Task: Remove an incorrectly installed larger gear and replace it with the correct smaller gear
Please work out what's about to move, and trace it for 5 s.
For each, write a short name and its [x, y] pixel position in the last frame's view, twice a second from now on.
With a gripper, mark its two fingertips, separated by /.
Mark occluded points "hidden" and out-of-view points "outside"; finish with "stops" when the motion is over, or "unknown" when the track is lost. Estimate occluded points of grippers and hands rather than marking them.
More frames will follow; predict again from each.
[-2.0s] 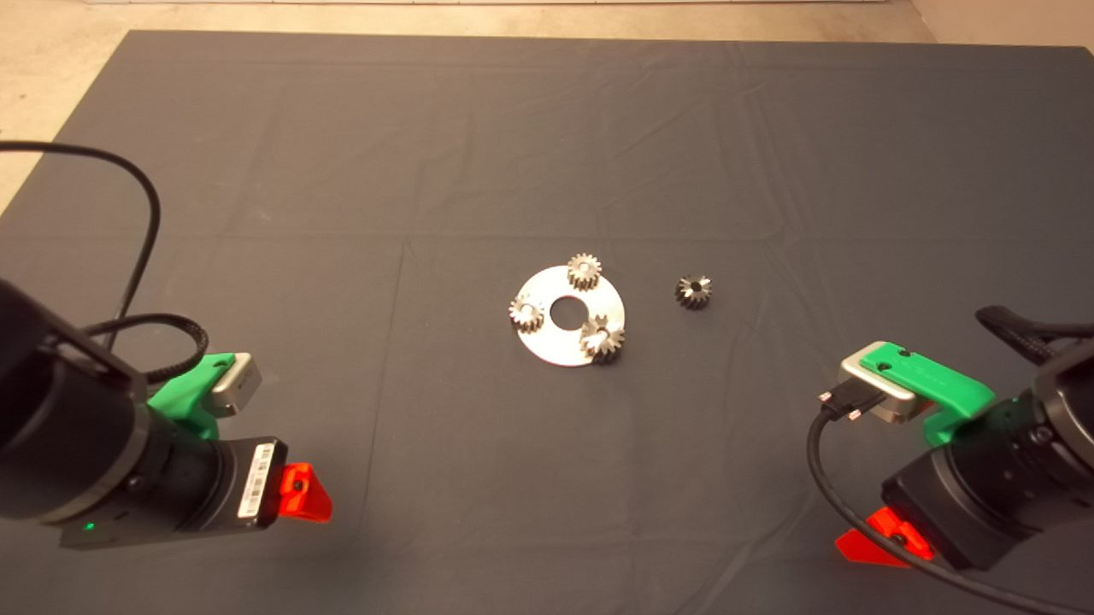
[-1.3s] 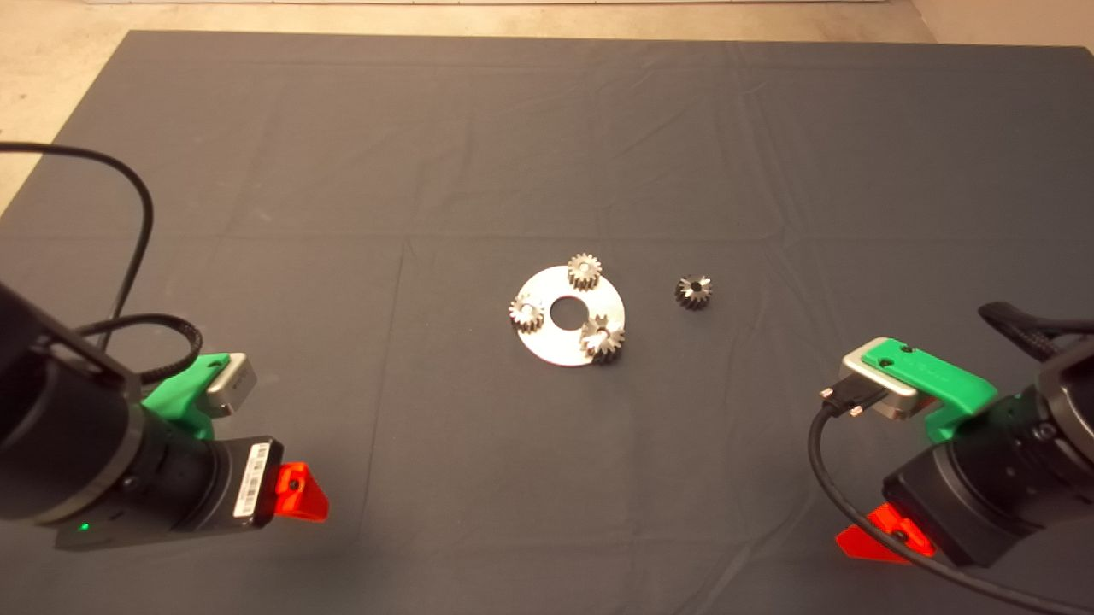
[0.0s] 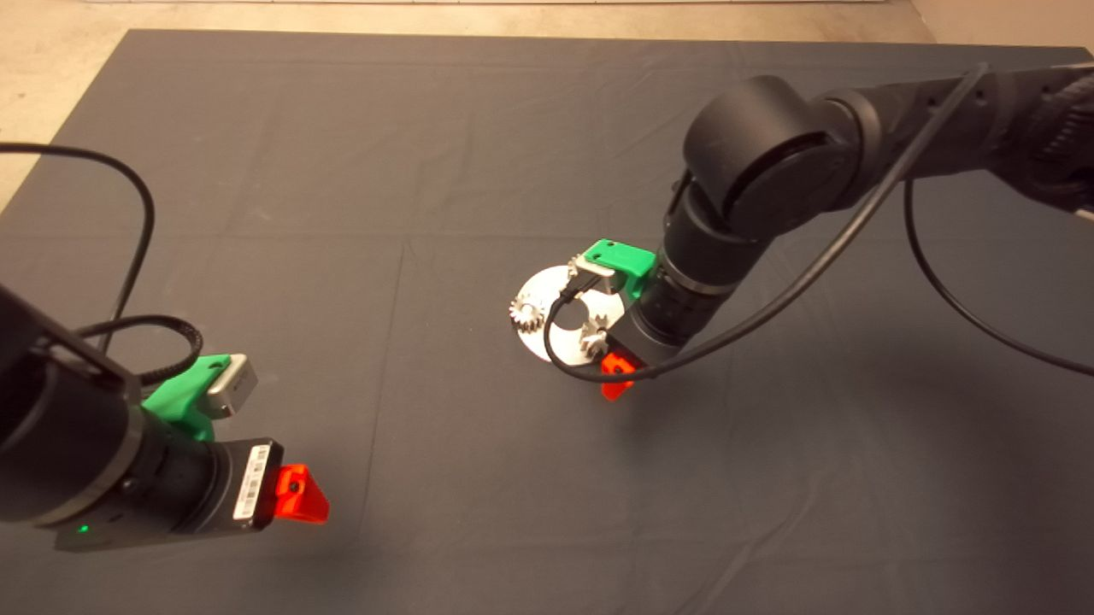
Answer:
robot's right gripper: [617, 392]/[672, 336] [598, 373]/[644, 317] [593, 363]/[636, 309] [586, 373]/[629, 321] [582, 373]/[624, 321] [582, 368]/[619, 321] [579, 368]/[613, 325] [580, 366]/[611, 324] [582, 366]/[610, 327] [587, 359]/[611, 326] [589, 356]/[609, 328]

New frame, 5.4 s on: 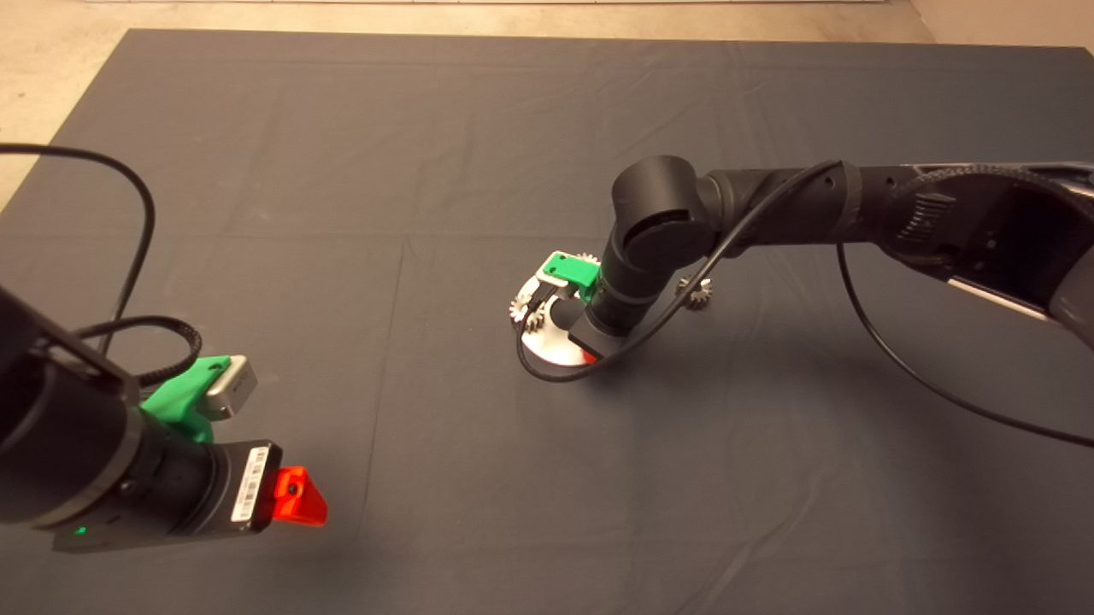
large steel gear: hidden hidden hidden hidden hidden [668, 330] [689, 334] [705, 344] [720, 355] [734, 362] [737, 371]
robot's right gripper: [589, 356]/[609, 328] [590, 355]/[609, 329] [590, 355]/[609, 329] [597, 347]/[616, 320] [606, 337]/[625, 308] [656, 343]/[676, 314] [676, 348]/[696, 319] [701, 360]/[721, 332] [708, 375]/[728, 348] [724, 376]/[744, 349] [729, 382]/[749, 354]

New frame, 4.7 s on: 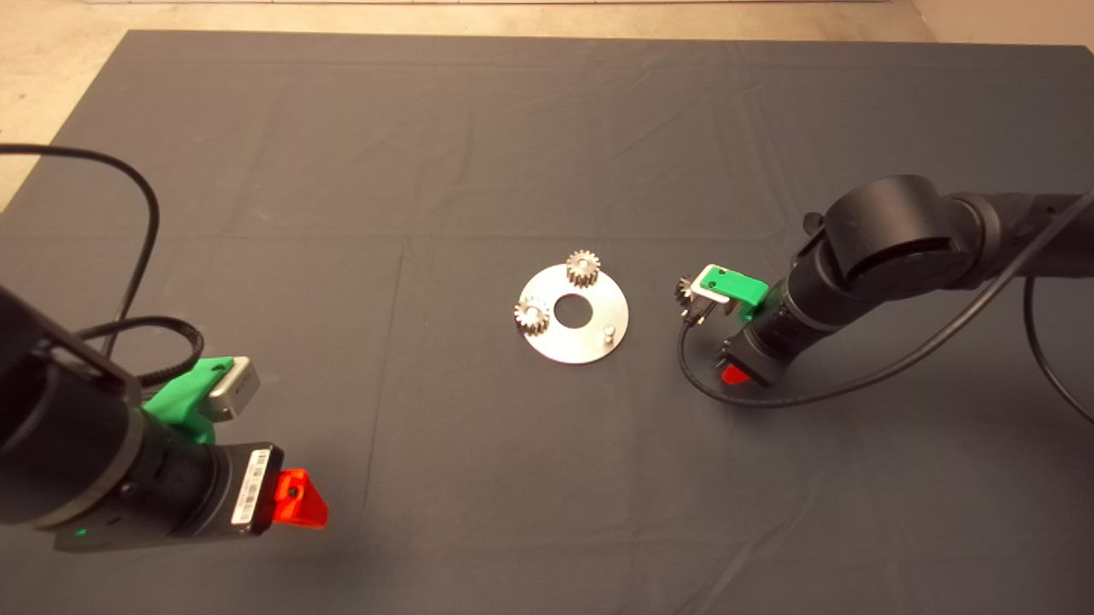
robot's right gripper: [729, 375]/[749, 349] [730, 382]/[750, 354] [730, 386]/[754, 351] [726, 385]/[755, 345] [720, 374]/[753, 335] [723, 349]/[758, 312] [723, 330]/[762, 295] [703, 317]/[742, 284] [698, 306]/[740, 277] stops

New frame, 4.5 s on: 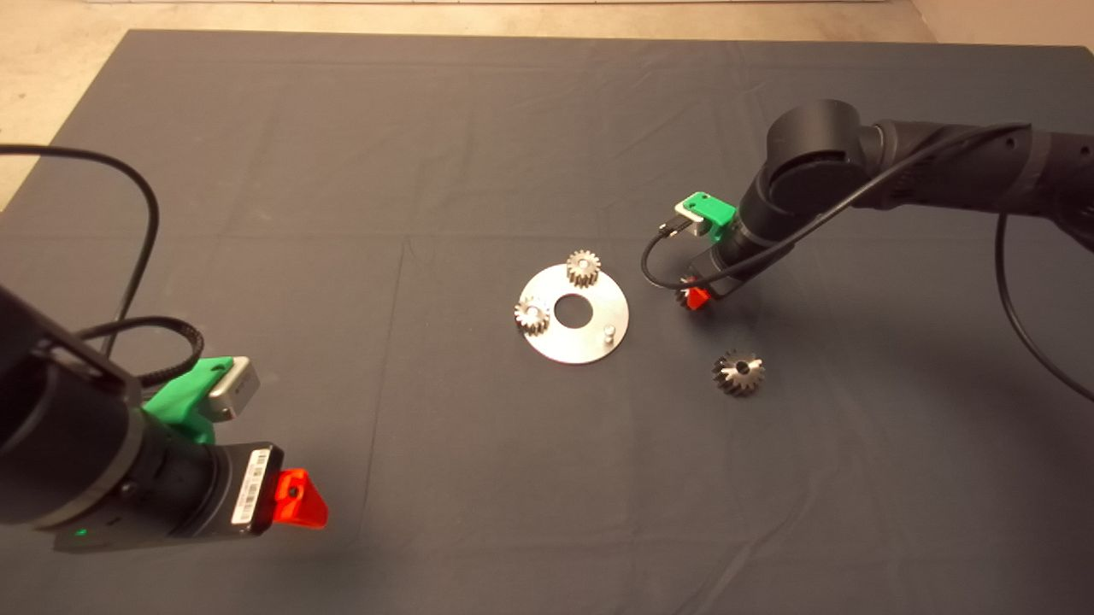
robot's right gripper: [696, 304]/[738, 276] [694, 306]/[737, 278] [679, 303]/[722, 278] [678, 302]/[721, 278] [684, 301]/[728, 278] [679, 299]/[722, 277] [671, 297]/[714, 276] [670, 298]/[712, 278] [671, 298]/[714, 278] [676, 298]/[717, 279] [676, 304]/[713, 288]

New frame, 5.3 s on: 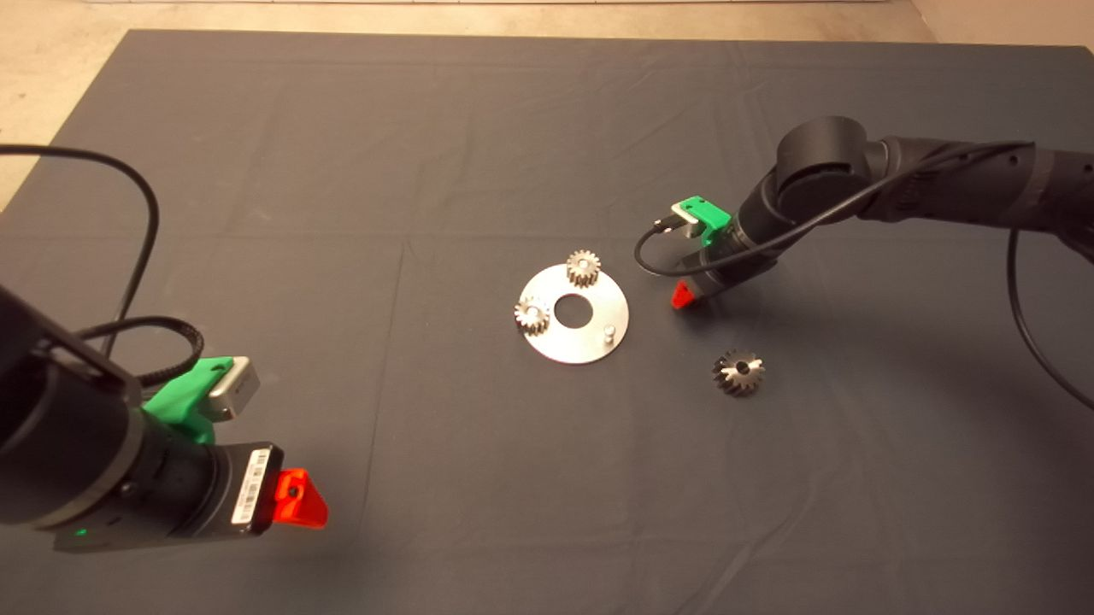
small steel gear: [692, 292] [692, 292] [692, 292] [692, 292] [692, 292] [689, 292] [686, 276] [665, 275] [646, 284] [631, 290] [623, 295]
robot's right gripper: [677, 303]/[710, 288] [679, 302]/[706, 289] [682, 301]/[705, 291] [682, 302]/[705, 292] [683, 302]/[704, 292] [681, 304]/[703, 293] [680, 284]/[701, 272] [661, 284]/[682, 271] [641, 291]/[662, 278] [624, 298]/[645, 284] [615, 303]/[636, 288]

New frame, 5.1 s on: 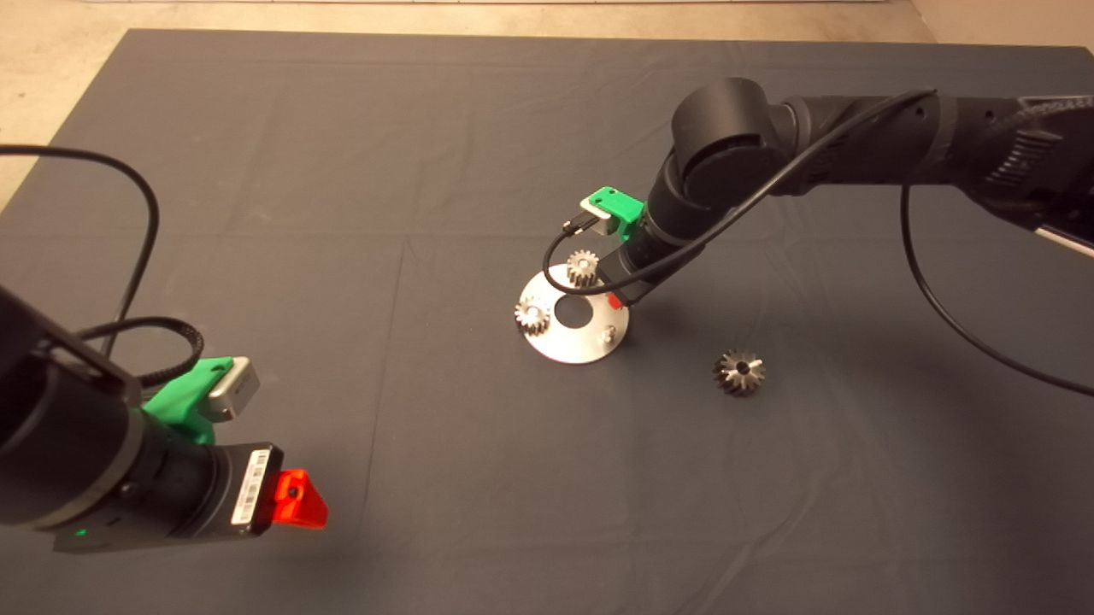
robot's right gripper: [615, 303]/[636, 288] [613, 306]/[633, 291] [610, 314]/[630, 297] [601, 325]/[621, 308] [607, 336]/[627, 318] stops

